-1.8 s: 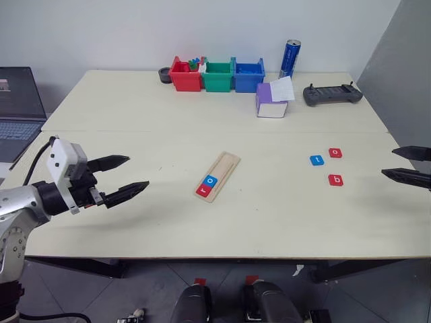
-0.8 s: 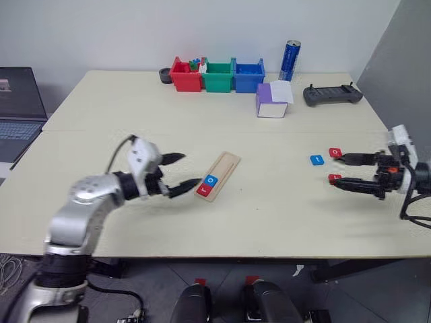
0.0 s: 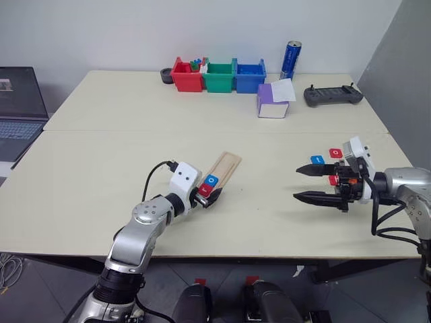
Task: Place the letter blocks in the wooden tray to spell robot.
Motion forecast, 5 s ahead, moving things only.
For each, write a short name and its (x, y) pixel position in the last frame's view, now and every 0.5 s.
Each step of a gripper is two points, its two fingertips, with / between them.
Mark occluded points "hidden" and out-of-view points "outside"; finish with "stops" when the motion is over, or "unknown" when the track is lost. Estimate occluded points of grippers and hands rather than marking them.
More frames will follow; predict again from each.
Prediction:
wooden tray: (219, 176) (219, 176) (219, 176) (219, 176) (220, 176) (224, 173) (247, 185) (266, 197) (274, 198) stops
red letter r block: (205, 190) (205, 190) (205, 190) (205, 190) (205, 189) (207, 186) (223, 188) (239, 193) (247, 194) stops
blue letter o block: (211, 181) (211, 181) (211, 181) (211, 181) (211, 180) (215, 178) (235, 185) (252, 193) (260, 195) stops
left gripper: (200, 173)/(222, 188) (199, 178)/(224, 189) (199, 180)/(226, 190) (198, 181)/(223, 191) (198, 181)/(222, 191) (203, 177)/(223, 189) (227, 177)/(236, 199) (247, 184)/(249, 208) (255, 185)/(257, 209) stops
right gripper: (296, 170)/(293, 195) (292, 172)/(288, 196) (292, 172)/(288, 196) (291, 173)/(287, 197) (290, 173)/(286, 197) (292, 173)/(287, 197) (309, 182)/(304, 206) (323, 188)/(317, 214) stops

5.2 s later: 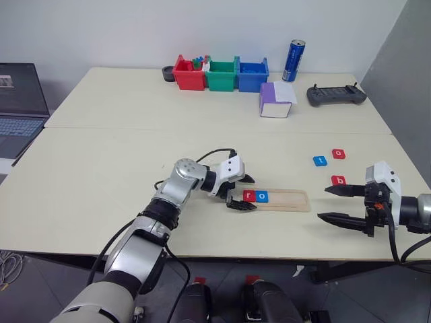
left gripper: (255, 182)/(257, 207) (220, 156)/(222, 185) (187, 172)/(189, 202) (193, 169)/(197, 201) (190, 175)/(196, 206) (189, 177)/(195, 208) (185, 176)/(191, 207) (184, 175)/(191, 205) (185, 175)/(192, 205) (189, 174)/(195, 203) (189, 172)/(196, 202)
right gripper: (324, 190)/(317, 215) (345, 172)/(330, 192) (389, 164)/(364, 172) (379, 161)/(355, 172) (371, 158)/(348, 169) (364, 156)/(342, 167) (362, 154)/(340, 166) (362, 152)/(338, 163) (361, 168)/(335, 169) (354, 179)/(329, 180) (348, 180)/(332, 181)

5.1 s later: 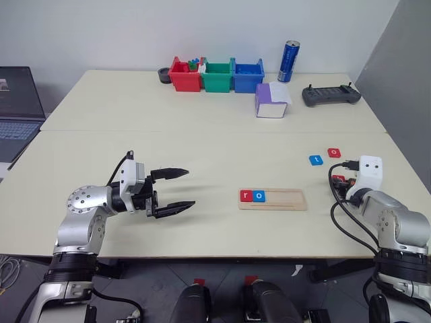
red letter b block: (339, 180) (329, 189) (326, 201) (327, 202) (329, 203) (326, 201) (316, 194) (302, 190) (277, 197) (275, 193) (274, 195)
left gripper: (189, 172)/(196, 202) (188, 174)/(193, 203) (188, 177)/(191, 207) (191, 178)/(194, 209) (195, 179)/(198, 211) (195, 179)/(199, 212) (194, 180)/(197, 213) stops
right gripper: (347, 180)/(333, 181) (338, 190)/(322, 191) (335, 201)/(318, 201) (336, 196)/(321, 205) (334, 190)/(329, 210) (327, 187)/(327, 210) (318, 184)/(318, 202) (304, 184)/(306, 198) (278, 190)/(280, 204) (275, 186)/(277, 200) (275, 188)/(277, 202)

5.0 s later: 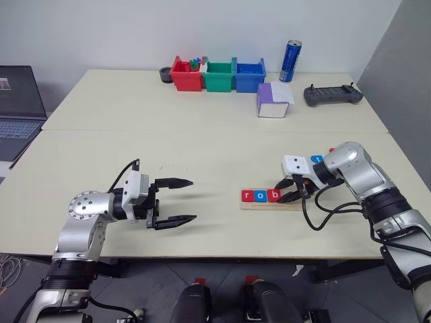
red letter o block: (335, 153) (335, 153) (335, 153) (335, 153) (335, 153) (335, 153) hidden (330, 151) (330, 151) (330, 150) (326, 150)
blue letter t block: (317, 160) (317, 160) (317, 160) (317, 160) (317, 160) (317, 160) hidden (313, 158) (312, 158) (310, 159) (308, 159)
left gripper: (194, 183)/(197, 216) (195, 183)/(198, 216) (195, 183)/(198, 216) (194, 181)/(198, 214) (193, 180)/(196, 213) (192, 179)/(196, 212) (192, 179)/(196, 212) (191, 181)/(195, 214) (186, 182)/(191, 216) stops
right gripper: (275, 188)/(277, 202) (273, 189)/(275, 203) (272, 187)/(276, 211) (273, 199)/(274, 214) (271, 203)/(271, 206) (281, 182)/(280, 186) (314, 148)/(304, 155) (343, 142)/(321, 148) (343, 146)/(320, 149) (339, 148)/(316, 152) (335, 148)/(317, 153)

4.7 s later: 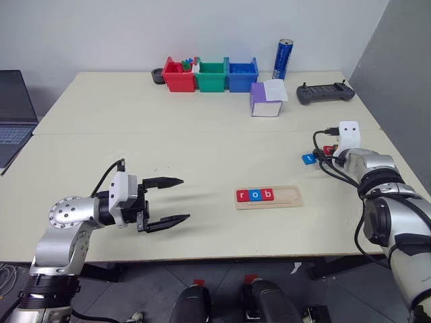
red letter o block: (329, 150) (325, 149) (333, 172) (318, 197) (325, 196) (323, 196) (323, 196) (321, 196) (309, 195) (297, 194) (287, 194)
left gripper: (184, 181)/(191, 215) (183, 182)/(190, 216) (192, 177)/(196, 210) (201, 176)/(202, 210) (206, 174)/(207, 207) (201, 177)/(205, 211) (193, 182)/(197, 216) (188, 185)/(192, 219) stops
right gripper: (338, 148)/(315, 153) (333, 149)/(319, 152) (341, 172)/(328, 176) (326, 197)/(314, 203) (344, 197)/(319, 202) (329, 181)/(324, 206) (327, 184)/(329, 209) (322, 186)/(328, 208) (310, 186)/(315, 205) (298, 186)/(302, 202) (287, 186)/(291, 200)

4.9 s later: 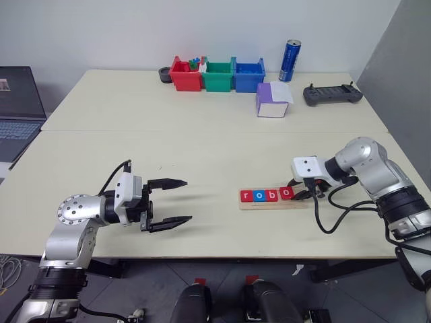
right gripper: (288, 186)/(291, 199) (287, 188)/(290, 201) (285, 188)/(288, 202) (282, 188)/(285, 201) (283, 187)/(286, 200) (282, 186)/(286, 202) (283, 180)/(288, 201) (303, 157)/(299, 179) (337, 143)/(313, 150) (337, 148)/(313, 156) (330, 149)/(307, 157)

